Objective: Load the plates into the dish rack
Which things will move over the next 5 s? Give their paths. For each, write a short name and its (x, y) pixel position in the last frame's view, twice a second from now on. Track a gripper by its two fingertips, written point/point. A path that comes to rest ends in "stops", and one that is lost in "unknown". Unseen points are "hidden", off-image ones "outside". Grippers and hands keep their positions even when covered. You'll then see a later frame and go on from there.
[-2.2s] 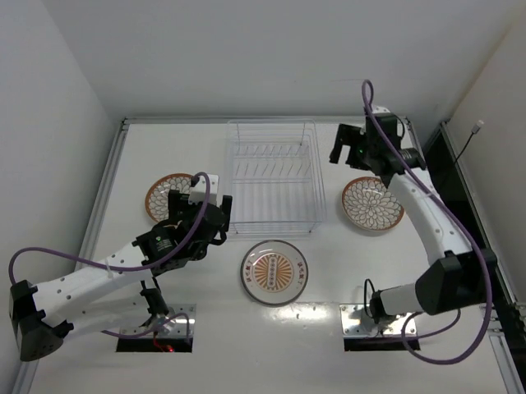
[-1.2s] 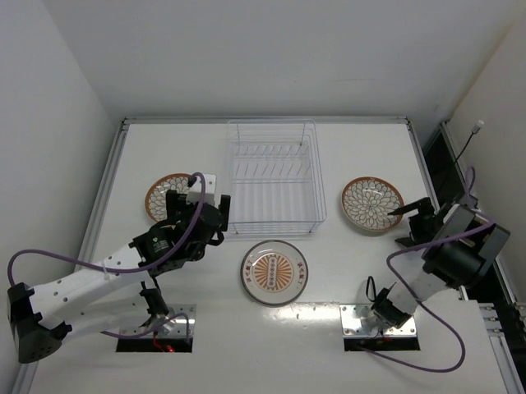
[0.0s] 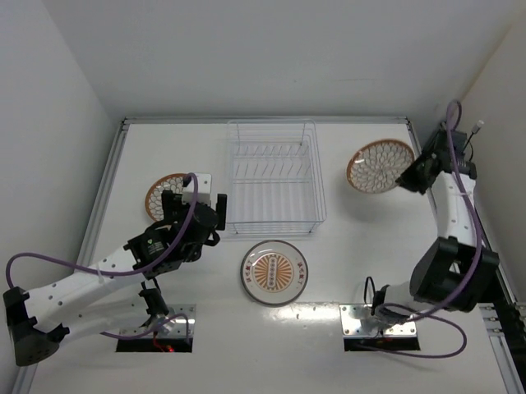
brown-rimmed floral plate: (381, 166) (342, 157) (311, 149) (305, 144) (297, 143) (295, 149) stops
robot's right gripper: (397, 181)/(397, 182) (359, 133)/(360, 133) (331, 140)/(332, 140) (319, 136)/(319, 136) (302, 138)/(302, 138) (296, 147)/(297, 147) (283, 160)/(300, 157) (296, 149)/(325, 147) (309, 252)/(325, 258) (306, 275)/(320, 287) (303, 274)/(318, 286)

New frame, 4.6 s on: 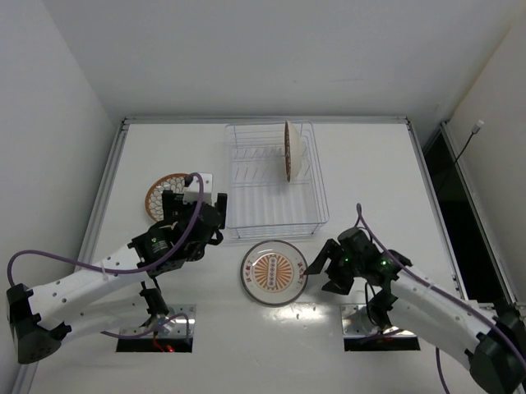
white plate with orange sunburst: (275, 273) (275, 273) (275, 267) (280, 262) (291, 242) (294, 188) (286, 145) (281, 138) (275, 136) (274, 141) (272, 148)
robot's right gripper: (306, 274)/(320, 287) (303, 273)/(318, 285) (306, 274)/(306, 274) (306, 270)/(306, 270) (316, 248)/(316, 248) (324, 175)/(324, 175) (302, 132)/(302, 132) (292, 123)/(292, 123) (275, 118)/(275, 118) (273, 128)/(273, 128) (270, 142)/(270, 142)

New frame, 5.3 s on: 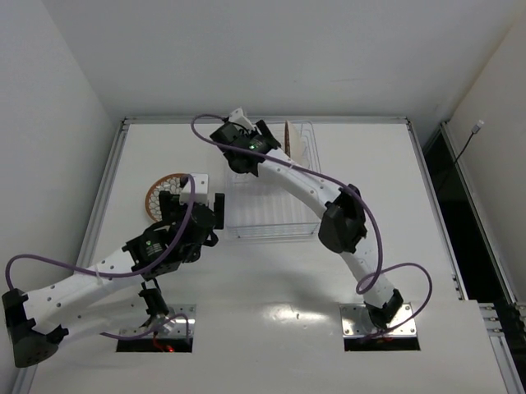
brown-rimmed floral plate: (173, 199) (173, 199) (173, 199) (173, 199) (173, 199) (174, 199) (178, 199) (178, 199) (173, 199) (189, 161) (221, 104)
robot's left gripper: (179, 202)/(214, 203) (177, 204)/(211, 205) (171, 206)/(205, 206) (170, 205)/(204, 205) (170, 205)/(204, 205) (166, 205)/(199, 203) (178, 190)/(207, 191) (184, 200)/(209, 203) (198, 205)/(200, 205) (190, 196)/(191, 196) (221, 91)/(221, 91)
robot's right gripper: (263, 152)/(278, 145) (282, 136)/(292, 132) (247, 149)/(247, 149) (261, 144)/(261, 144) (276, 142)/(276, 142) (292, 134)/(297, 133) (316, 192)/(323, 189) (317, 202)/(324, 198) (312, 200)/(319, 196) (313, 200)/(320, 197) (322, 205)/(329, 201)

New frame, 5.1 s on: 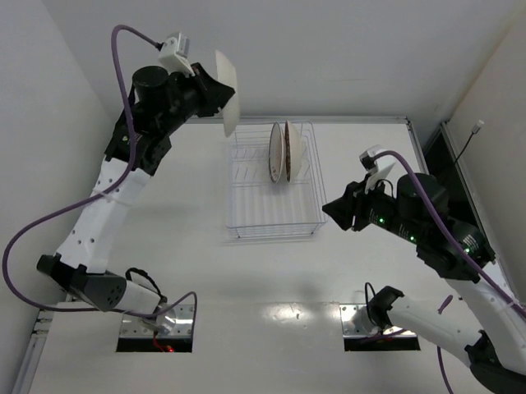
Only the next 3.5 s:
brown-rimmed floral plate: (228, 93) (258, 126) (257, 145) (256, 151) stops
robot's left gripper: (231, 90)/(231, 90) (258, 133)/(258, 133) (256, 132)/(256, 131) (253, 139)/(253, 139) (260, 135)/(272, 130) (255, 140)/(278, 135) (239, 151)/(263, 152) (172, 164)/(204, 165)
robot's right gripper: (324, 207)/(330, 203) (333, 209)/(339, 205) (335, 211)/(342, 208) (335, 215)/(344, 210) (335, 221)/(353, 210) (332, 212)/(360, 197) (328, 206)/(358, 194) (350, 183)/(387, 180)

